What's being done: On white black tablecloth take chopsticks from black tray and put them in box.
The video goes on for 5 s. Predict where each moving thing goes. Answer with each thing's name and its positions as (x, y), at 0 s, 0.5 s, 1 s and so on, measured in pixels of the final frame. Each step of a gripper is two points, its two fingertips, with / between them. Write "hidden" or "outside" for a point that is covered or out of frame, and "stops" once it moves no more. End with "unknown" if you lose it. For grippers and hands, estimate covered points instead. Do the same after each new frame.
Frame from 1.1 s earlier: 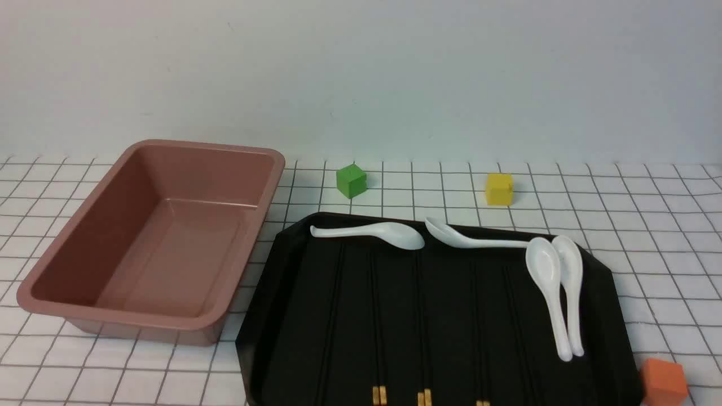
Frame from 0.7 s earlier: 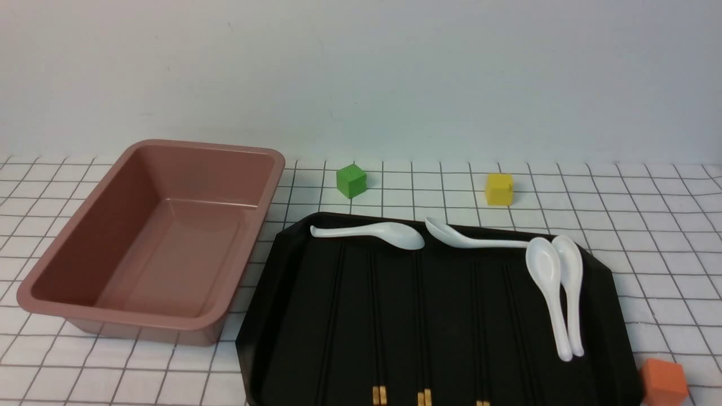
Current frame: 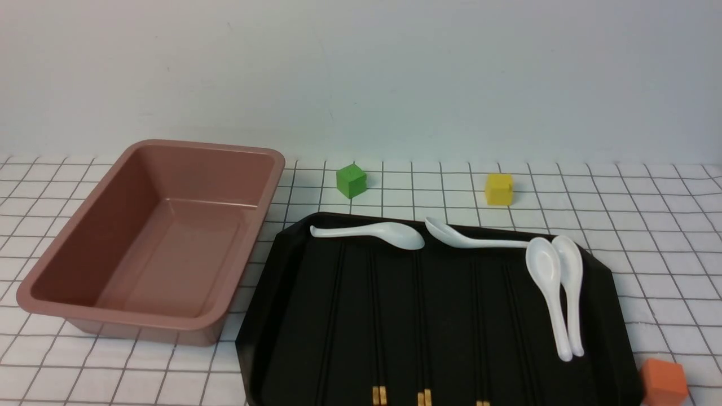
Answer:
pair of black chopsticks: (331, 326) (331, 326) (331, 326) (331, 326) (331, 326) (331, 326) (331, 326) (245, 264) (148, 199) (168, 256) (162, 256)
robot's left gripper: outside outside (10, 353)/(2, 342) (175, 373)/(175, 373) (295, 368)/(310, 368) (316, 339)/(341, 342) (320, 357)/(341, 359) (316, 326)/(325, 326) (135, 224)/(144, 223) (149, 267)/(171, 267) (110, 178)/(110, 178)

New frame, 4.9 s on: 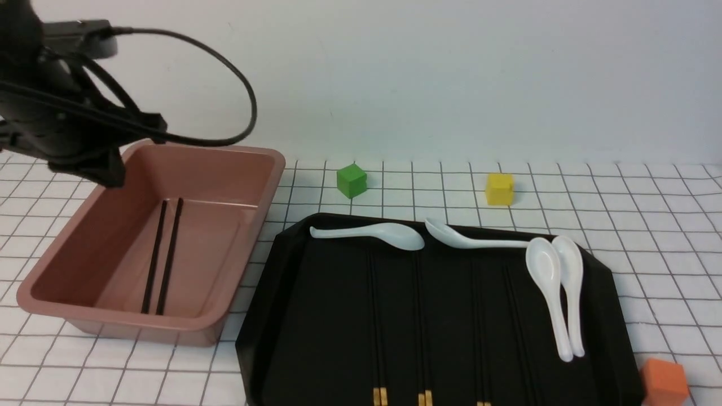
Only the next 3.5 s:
robot's left gripper: (118, 180)/(118, 180) (92, 329)/(92, 329) (5, 379)/(5, 379) (8, 385)/(8, 385) outside outside stops

